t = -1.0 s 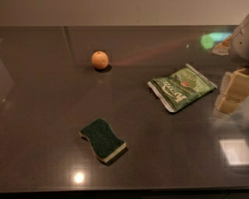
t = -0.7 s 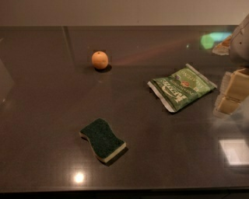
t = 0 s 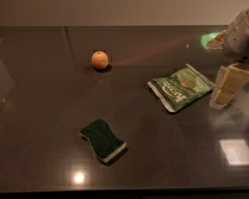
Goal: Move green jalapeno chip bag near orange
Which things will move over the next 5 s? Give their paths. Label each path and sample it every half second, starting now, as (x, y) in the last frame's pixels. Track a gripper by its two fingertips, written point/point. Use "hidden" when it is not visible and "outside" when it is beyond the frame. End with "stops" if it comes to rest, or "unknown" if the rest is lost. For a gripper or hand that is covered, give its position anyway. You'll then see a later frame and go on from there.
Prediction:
green jalapeno chip bag: (181, 88) (181, 88) (181, 88) (181, 88) (181, 88) (181, 88) (181, 85) (178, 80) (171, 72) (157, 65) (142, 60)
robot gripper: (207, 46)/(215, 106) (198, 49)/(211, 103) (189, 58)/(207, 105) (185, 61)/(203, 105) (181, 64)/(199, 104) (179, 70)/(195, 101) (181, 75)/(190, 92) (180, 75)/(185, 81) (174, 67)/(179, 74) (158, 60)/(163, 67) (144, 55)/(149, 62)

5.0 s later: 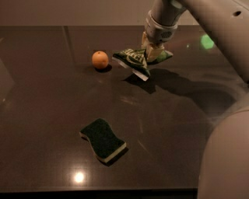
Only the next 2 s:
green jalapeno chip bag: (142, 60) (132, 61) (125, 61) (123, 65) (124, 74)
robot gripper: (144, 55)/(149, 62) (134, 55)/(139, 62) (126, 56)/(131, 63) (121, 53)/(131, 67) (115, 44)/(136, 75)

